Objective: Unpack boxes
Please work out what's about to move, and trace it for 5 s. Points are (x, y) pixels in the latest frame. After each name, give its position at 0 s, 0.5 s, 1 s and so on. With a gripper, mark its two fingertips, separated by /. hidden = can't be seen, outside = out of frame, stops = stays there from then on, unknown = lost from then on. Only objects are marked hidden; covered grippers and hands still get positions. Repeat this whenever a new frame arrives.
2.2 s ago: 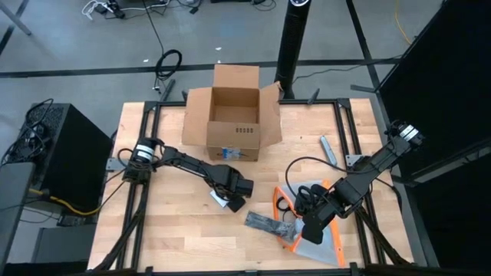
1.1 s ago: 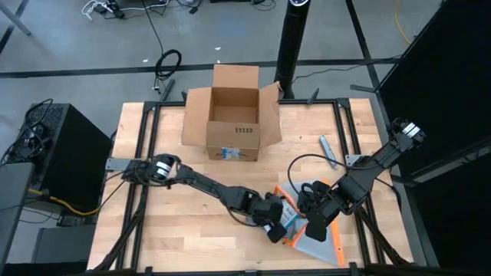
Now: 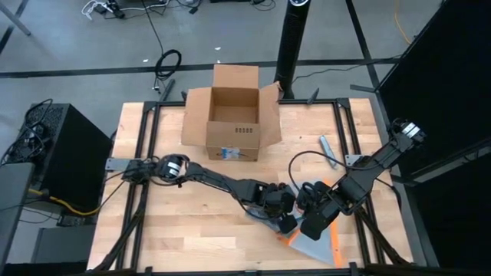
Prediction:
small white and blue box: (288, 209) (287, 207) (284, 206) (283, 205) (290, 206) (302, 210) (306, 212) stops
dark plastic-wrapped packet: (272, 220) (270, 219) (271, 218) (276, 218) (287, 216) (293, 215) (294, 215) (292, 210) (291, 209) stops
robot's left gripper: (287, 204)/(296, 221) (289, 201)/(296, 220) (257, 198)/(261, 219) (245, 207)/(247, 220) (289, 205)/(290, 206) (286, 203)/(287, 205) (278, 203)/(279, 207) (287, 210)/(287, 212) (284, 219)/(285, 219) (280, 199)/(281, 203) (277, 185)/(280, 193)

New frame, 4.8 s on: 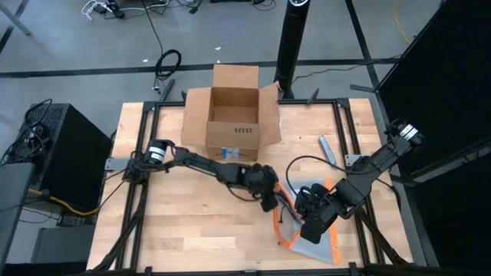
translucent zip pouch with orange trim: (307, 220) (307, 220) (305, 219) (291, 210) (279, 201) (279, 200) (281, 201) stops
small white and blue box: (308, 215) (308, 215) (307, 214) (297, 213) (287, 210) (287, 207) (288, 203) stops
dark plastic-wrapped packet: (289, 207) (289, 206) (288, 205) (278, 201) (275, 191) (278, 186) (282, 186) (282, 182) stops
coiled black cable: (285, 209) (285, 209) (284, 210) (274, 205) (269, 196) (271, 197) (272, 202) (273, 201) (273, 197) (273, 192) (274, 192)
robot's left gripper: (274, 186)/(277, 193) (277, 181)/(281, 189) (279, 184)/(280, 186) (272, 177)/(272, 177) (269, 170)/(269, 170) (274, 170)/(274, 170) (283, 167)/(283, 167) (281, 165)/(282, 167) (258, 186)/(260, 192) (254, 214)/(254, 221) (257, 210)/(256, 219)
robot's right gripper: (303, 219)/(303, 219) (303, 219)/(303, 219) (302, 219)/(302, 219) (294, 222)/(294, 218) (283, 216)/(283, 204) (283, 187)/(283, 174) (283, 170)/(283, 159) (285, 161)/(285, 161) (287, 158)/(287, 158) (287, 160)/(287, 160) (288, 163)/(288, 163)

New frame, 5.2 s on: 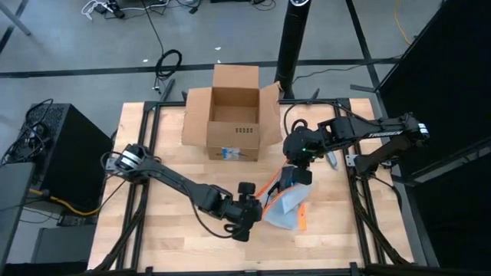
translucent zip pouch with orange trim: (282, 198) (285, 199) (275, 203) (270, 199) (269, 196) stops
robot's left gripper: (259, 208)/(258, 218) (267, 220)/(267, 224) (283, 223)/(283, 225) (296, 202)/(297, 204) (299, 190)/(300, 192) (293, 185)/(294, 188) (283, 188)/(284, 190) (284, 184)/(285, 189) (287, 181)/(289, 189) (286, 176)/(287, 185) (290, 180)/(291, 189)
robot's right gripper: (288, 163)/(288, 163) (291, 166)/(291, 165) (302, 166)/(302, 155) (302, 199)/(302, 182) (298, 200)/(299, 186) (296, 189)/(297, 186) (297, 186)/(297, 186) (296, 185)/(296, 185) (294, 183)/(294, 183) stops

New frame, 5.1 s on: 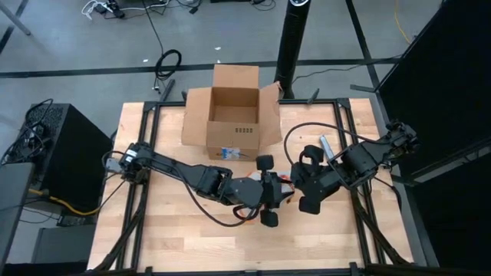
translucent zip pouch with orange trim: (269, 192) (269, 192) (270, 192) (270, 191) (270, 191) (270, 190) (269, 190) (269, 189) (275, 190) (276, 188) (287, 187)
robot's left gripper: (293, 182)/(293, 190) (289, 179)/(290, 181) (282, 181)/(286, 190) (283, 175)/(287, 187) (283, 185)/(284, 186) (283, 182)/(285, 189) (283, 178)/(286, 187) (279, 179)/(279, 180) (274, 179)/(274, 180) (280, 178)/(280, 180) (279, 176)/(279, 177)
robot's right gripper: (293, 181)/(293, 181) (294, 182)/(294, 182) (294, 183)/(294, 183) (294, 183)/(294, 183) (293, 183)/(293, 183) (293, 183)/(293, 183) (293, 183)/(293, 183) (292, 184)/(292, 184) (290, 183)/(290, 183) (284, 184)/(284, 180) (283, 180)/(283, 180)

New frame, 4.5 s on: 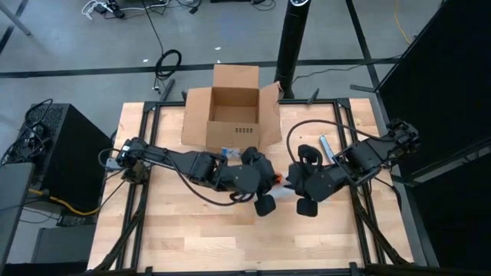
translucent zip pouch with orange trim: (276, 188) (287, 187) (299, 187) (295, 187) (270, 189) (245, 191) (251, 182) (248, 183) (247, 184) (250, 184) (260, 187)
robot's left gripper: (280, 178)/(280, 180) (279, 176)/(279, 177) (275, 176)/(275, 177) (261, 182)/(261, 183) (237, 181)/(237, 182) (223, 190)/(223, 190) (236, 189)/(236, 189) (236, 193)/(236, 193) (231, 196)/(231, 196) (222, 195)/(222, 195) (220, 191)/(220, 191)
robot's right gripper: (284, 184)/(284, 180) (283, 180)/(283, 180) (288, 172)/(288, 172) (300, 155)/(300, 155) (316, 141)/(316, 141) (318, 139)/(318, 139) (280, 185)/(279, 180) (257, 185)/(252, 171) (246, 182)/(240, 170) (246, 178)/(246, 178) (287, 173)/(287, 173)

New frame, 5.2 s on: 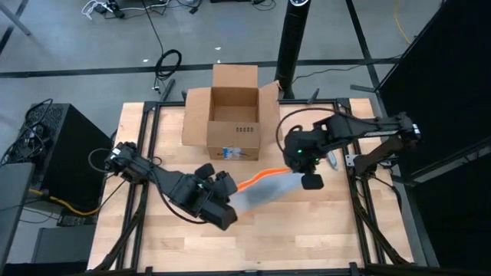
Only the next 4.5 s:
translucent zip pouch with orange trim: (265, 189) (285, 212) stops
open cardboard box: (233, 117) (233, 117) (233, 117) (233, 117) (243, 123) (255, 131) (259, 135) stops
robot's left gripper: (229, 191)/(229, 191) (238, 167)/(242, 175) (224, 122)/(227, 134) (220, 87)/(223, 98) (224, 75)/(228, 83) (238, 110)/(243, 116) (240, 132)/(244, 139) (239, 127)/(243, 133) (225, 110)/(229, 116) (220, 102)/(224, 110)
robot's right gripper: (294, 172)/(294, 172) (284, 166)/(282, 157) (249, 125)/(251, 114) (248, 136)/(247, 130) (269, 136)/(269, 136) (290, 170)/(289, 168) (299, 188)/(295, 177) (279, 176)/(274, 161) (275, 182)/(270, 171) (263, 177)/(261, 171)

